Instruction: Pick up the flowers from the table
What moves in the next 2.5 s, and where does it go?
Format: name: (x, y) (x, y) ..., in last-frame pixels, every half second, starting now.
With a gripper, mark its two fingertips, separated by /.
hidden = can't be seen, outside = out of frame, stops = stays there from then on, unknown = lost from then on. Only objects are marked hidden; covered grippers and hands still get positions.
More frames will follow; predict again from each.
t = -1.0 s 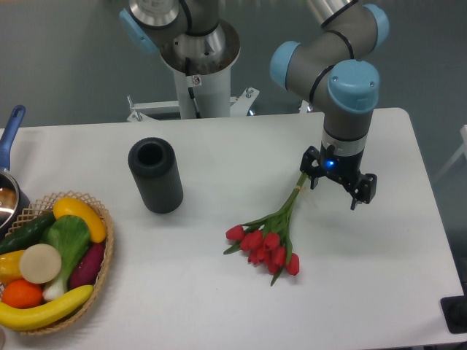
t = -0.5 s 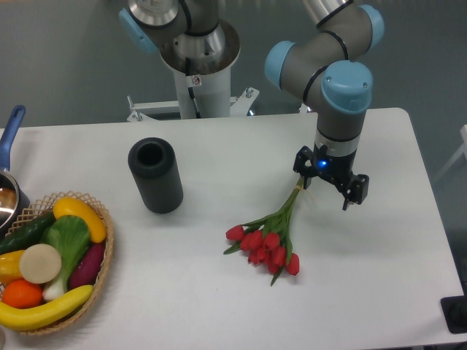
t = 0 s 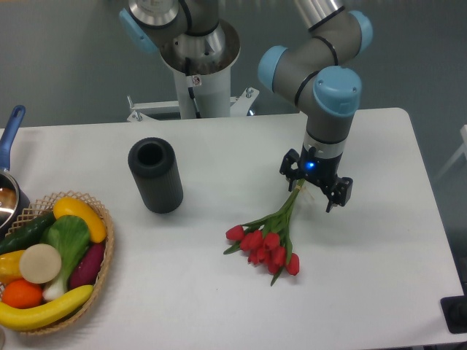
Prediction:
gripper: (328, 209)/(293, 190) (309, 210)/(277, 190) (301, 210)/(270, 190) (299, 214)/(270, 194) (285, 204)/(285, 204) (301, 204)/(301, 204)

